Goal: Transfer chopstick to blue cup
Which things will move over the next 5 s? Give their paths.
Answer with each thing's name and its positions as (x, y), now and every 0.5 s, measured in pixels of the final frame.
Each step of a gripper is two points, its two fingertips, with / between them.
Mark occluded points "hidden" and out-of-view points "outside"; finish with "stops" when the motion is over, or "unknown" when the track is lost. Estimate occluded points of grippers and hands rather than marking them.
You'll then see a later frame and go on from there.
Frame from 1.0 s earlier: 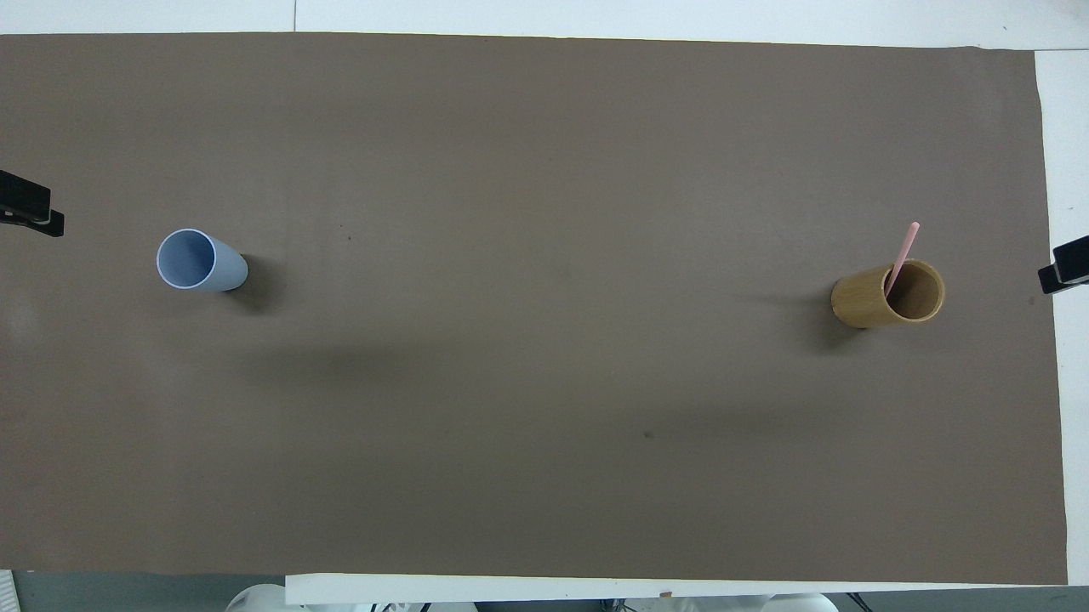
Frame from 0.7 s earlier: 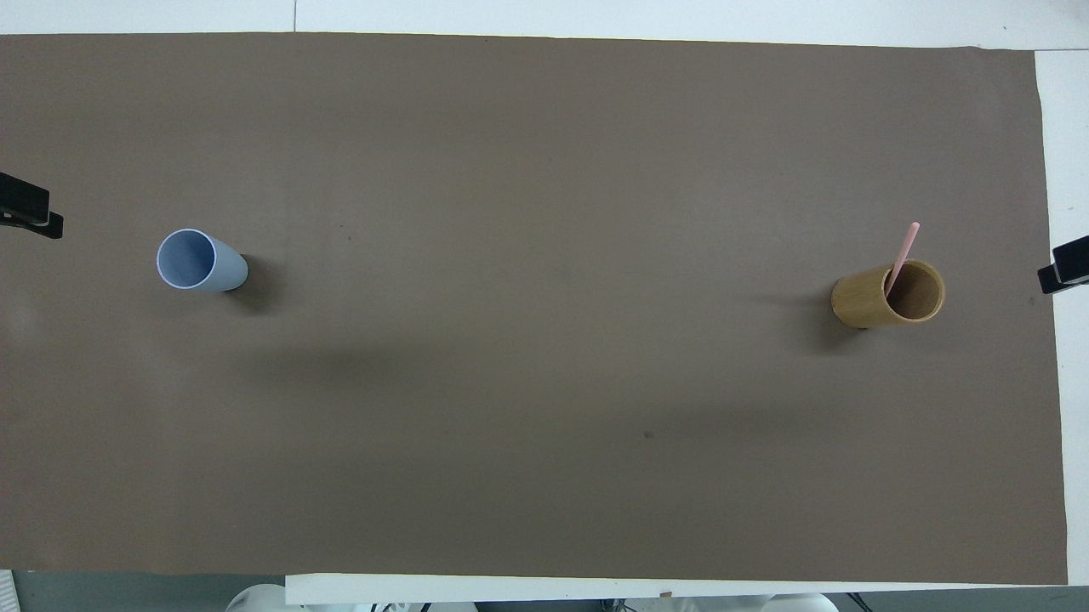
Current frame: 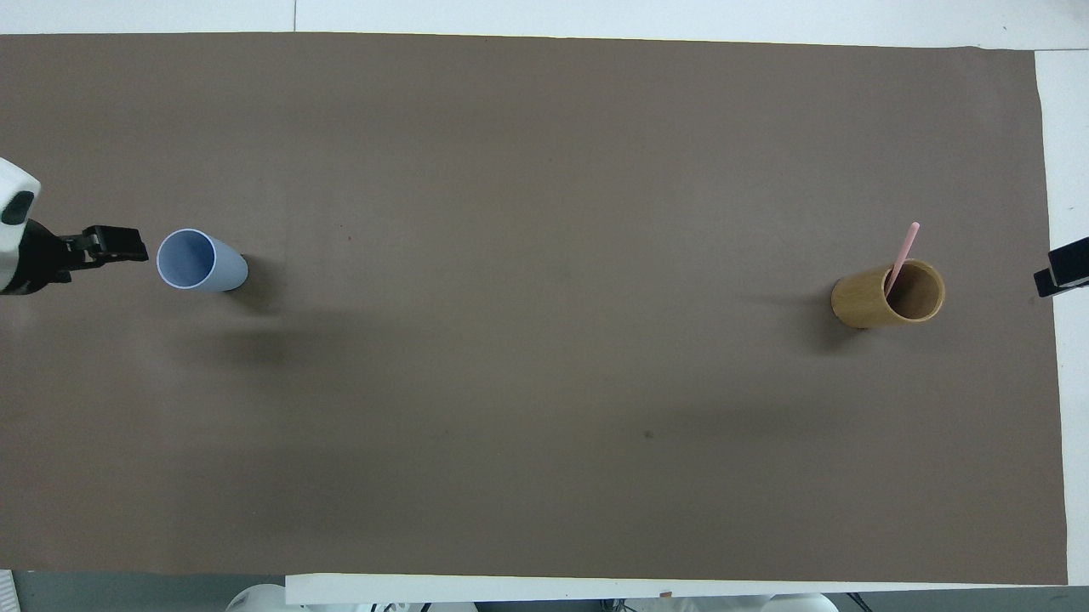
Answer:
blue cup: (201, 262) (201, 262) (274, 249) (441, 295) (481, 308) stops
pink chopstick: (897, 270) (897, 270) (897, 270) (897, 270) (897, 270) (897, 270) (897, 270) (897, 269) (918, 249) (969, 214) (750, 221)
robot's left gripper: (135, 251)/(63, 271) (184, 270)/(143, 284) (238, 251)/(235, 252) (440, 300)/(436, 300) (461, 292)/(417, 299) (263, 235)/(175, 257) (57, 239)/outside (79, 254)/outside stops
robot's right gripper: outside/(1046, 285) outside/(1039, 290) outside/(1035, 289) (1021, 208)/(941, 223) (971, 217)/(909, 254) (917, 232)/(872, 262) (917, 248)/(885, 268) (906, 252)/(891, 261) (918, 228)/(913, 231) (1014, 182)/(1007, 186) (736, 188)/(727, 190)

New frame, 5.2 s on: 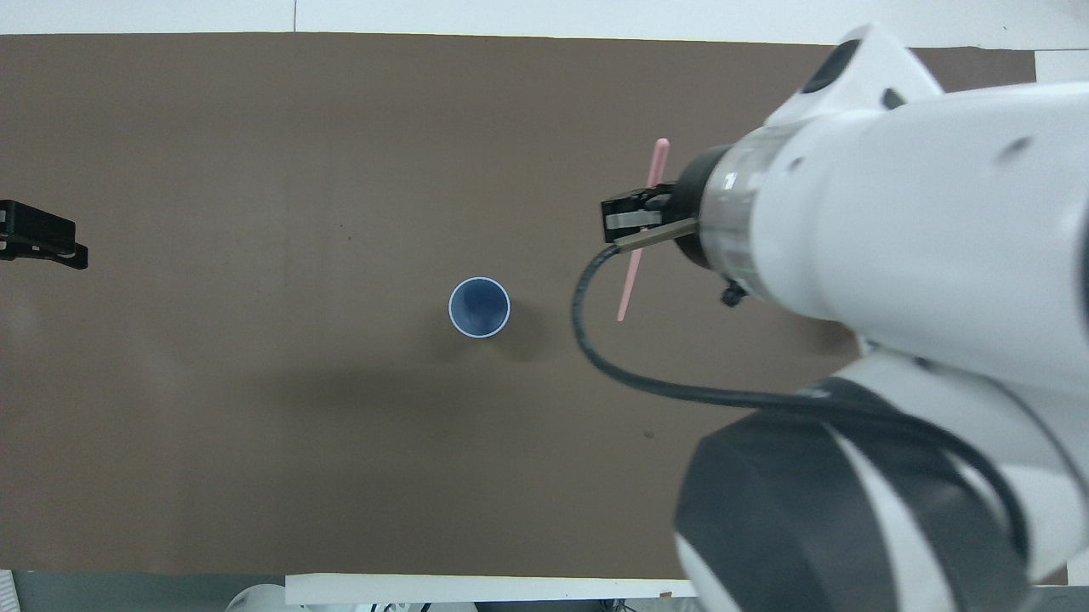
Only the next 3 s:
pink chopstick: (642, 229) (483, 241) (478, 255) (474, 275) (486, 276) stops
robot's right gripper: (643, 201)/(635, 202) (493, 207)/(485, 208) (486, 223)/(479, 224) (498, 241)/(474, 245) (648, 184)/(559, 187) (1012, 201)/(898, 212) outside/(1041, 282)

